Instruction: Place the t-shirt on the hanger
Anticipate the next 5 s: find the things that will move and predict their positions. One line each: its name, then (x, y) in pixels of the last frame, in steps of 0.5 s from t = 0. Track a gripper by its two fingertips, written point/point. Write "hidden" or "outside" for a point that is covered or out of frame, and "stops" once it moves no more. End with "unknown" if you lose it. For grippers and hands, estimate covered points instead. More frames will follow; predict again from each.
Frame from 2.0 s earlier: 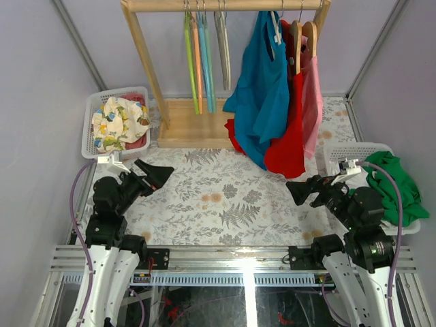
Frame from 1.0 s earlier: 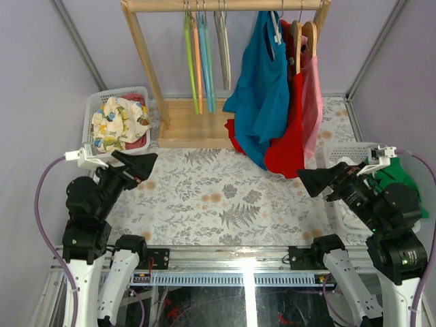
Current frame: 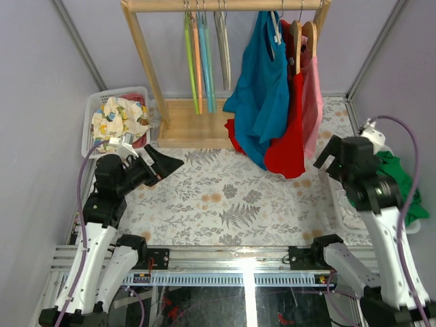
green t-shirt: (392, 191) (392, 191) (392, 192) (391, 194) (391, 194) (391, 194) (384, 188) (364, 174) (288, 161) (282, 190) (281, 201)
robot's left gripper: (171, 170)/(183, 162) (194, 184)/(209, 181) (190, 183)/(206, 180) (188, 184)/(205, 181) (187, 184)/(204, 181) (187, 184)/(204, 181) (186, 183)/(204, 180) (184, 178)/(203, 177) (175, 163)/(192, 166) (178, 163)/(195, 168) (180, 175)/(198, 178)
robot's right gripper: (323, 159)/(348, 172) (364, 174)/(381, 191) (354, 185)/(366, 198) (353, 189)/(356, 192) (347, 180)/(360, 196) (357, 192)/(357, 192) (362, 171)/(362, 171) (371, 126)/(371, 126) (354, 73)/(354, 73) (335, 104)/(335, 104) (256, 159)/(256, 159)

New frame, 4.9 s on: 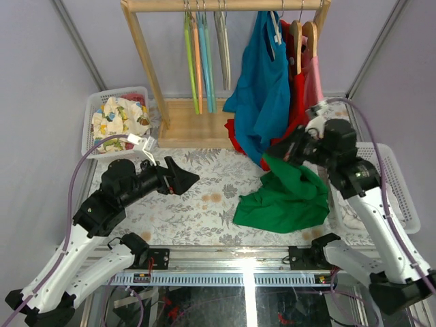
green t-shirt: (286, 200) (247, 213) (235, 212) (223, 210) (212, 209) (200, 208) (195, 207) stops
robot's left gripper: (181, 174)/(199, 177) (162, 174)/(181, 175) (140, 173)/(160, 173) (140, 176)/(162, 174) (170, 190)/(191, 189) (174, 191)/(195, 190) (175, 190)/(196, 189) (175, 189)/(196, 188) (171, 179)/(192, 178) (171, 181)/(192, 180) (182, 190)/(203, 190)
robot's right gripper: (266, 150)/(266, 150) (195, 189)/(195, 189) (146, 169)/(146, 169) (191, 196)/(209, 188) (246, 224)/(262, 225) (247, 224)/(259, 227) (246, 222)/(250, 223) (238, 189)/(238, 189) (227, 167)/(227, 167) (223, 203)/(223, 203) (228, 189)/(229, 189)

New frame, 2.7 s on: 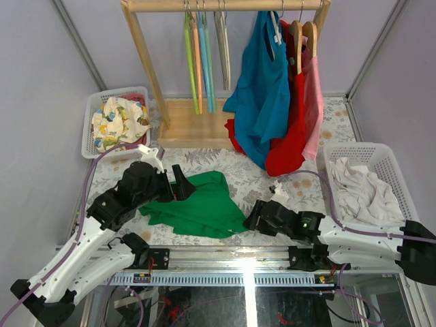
robot's left gripper: (175, 190)/(196, 189) (175, 190)/(196, 189) (173, 184)/(194, 183) (170, 180)/(191, 179) (175, 186)/(196, 185) (195, 195)/(216, 197) (198, 190)/(219, 192) (206, 189)/(223, 191) (211, 196)/(230, 200) (210, 195)/(227, 198) (219, 188)/(219, 188)
robot's right gripper: (245, 223)/(256, 226) (244, 207)/(244, 207) (229, 176)/(229, 176) (216, 177)/(216, 176) (230, 203)/(230, 203) (228, 188)/(228, 188) (232, 190)/(232, 190) (234, 192)/(234, 192) (234, 190)/(234, 190) (237, 189)/(237, 188) (237, 188)/(237, 188)

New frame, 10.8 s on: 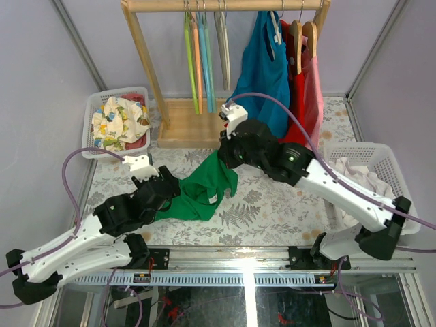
green t-shirt: (196, 192) (194, 190) (193, 187) (193, 187) (193, 188) (193, 188) (193, 190) (189, 191) (184, 192) (181, 192) (180, 193)
robot's left gripper: (162, 184)/(177, 180) (175, 188)/(190, 184) (203, 189)/(218, 187) (200, 177)/(215, 174) (195, 171)/(207, 168) (203, 173)/(213, 171) (200, 171)/(200, 171) (183, 166)/(183, 166) (174, 167)/(174, 167) (171, 167)/(171, 167) (168, 166)/(168, 166)
robot's right gripper: (220, 154)/(220, 154) (216, 145)/(216, 145) (213, 144)/(213, 144) (218, 144)/(218, 144) (218, 149)/(218, 149) (217, 150)/(217, 150) (217, 151)/(217, 151) (205, 160)/(217, 154) (219, 186)/(232, 180) (201, 205)/(211, 200) (200, 196)/(209, 193)

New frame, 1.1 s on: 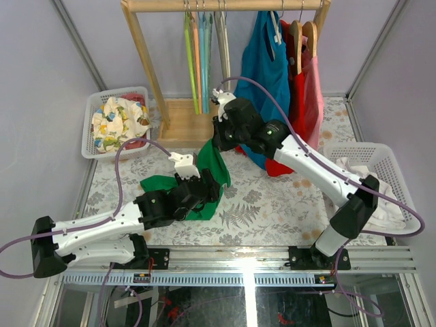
green t-shirt: (193, 187) (193, 187) (193, 188) (193, 189) (193, 190) (189, 191) (183, 192) (181, 193) (180, 193) (182, 188) (189, 176)
robot's left gripper: (203, 186)/(218, 185) (199, 176)/(214, 173) (195, 172)/(208, 168) (204, 173)/(212, 172) (198, 171)/(198, 170) (181, 166)/(181, 166) (174, 167)/(174, 167) (171, 167)/(171, 167) (168, 166)/(168, 166) (166, 166)/(166, 166) (157, 137)/(157, 137)
robot's right gripper: (214, 143)/(214, 143) (218, 145)/(218, 145) (218, 149)/(218, 149) (217, 150)/(217, 150) (218, 153)/(218, 153) (207, 163)/(220, 157) (217, 189)/(229, 183) (200, 204)/(210, 199) (200, 196)/(209, 193) (200, 202)/(200, 202) (206, 167)/(206, 167)

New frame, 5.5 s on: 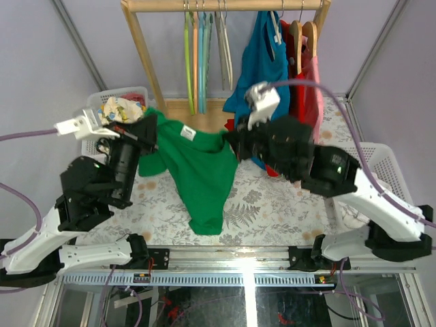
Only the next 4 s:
green t-shirt: (196, 164) (202, 189) (207, 205) (207, 203) (208, 202) (207, 199) (205, 195) (203, 190) (201, 185)
robot's left gripper: (153, 115)/(153, 115) (188, 190)/(188, 190) (190, 190)/(190, 190) (190, 187)/(190, 187) (182, 188)/(193, 186) (179, 187)/(191, 184) (184, 195)/(196, 193) (193, 194)/(193, 194) (179, 168)/(179, 168)
robot's right gripper: (226, 132)/(226, 132) (240, 219)/(246, 215) (210, 209)/(219, 201) (203, 201)/(206, 198) (206, 183)/(206, 183) (204, 170)/(204, 170) (202, 169)/(202, 169) (204, 168)/(204, 168) (207, 157)/(207, 157)

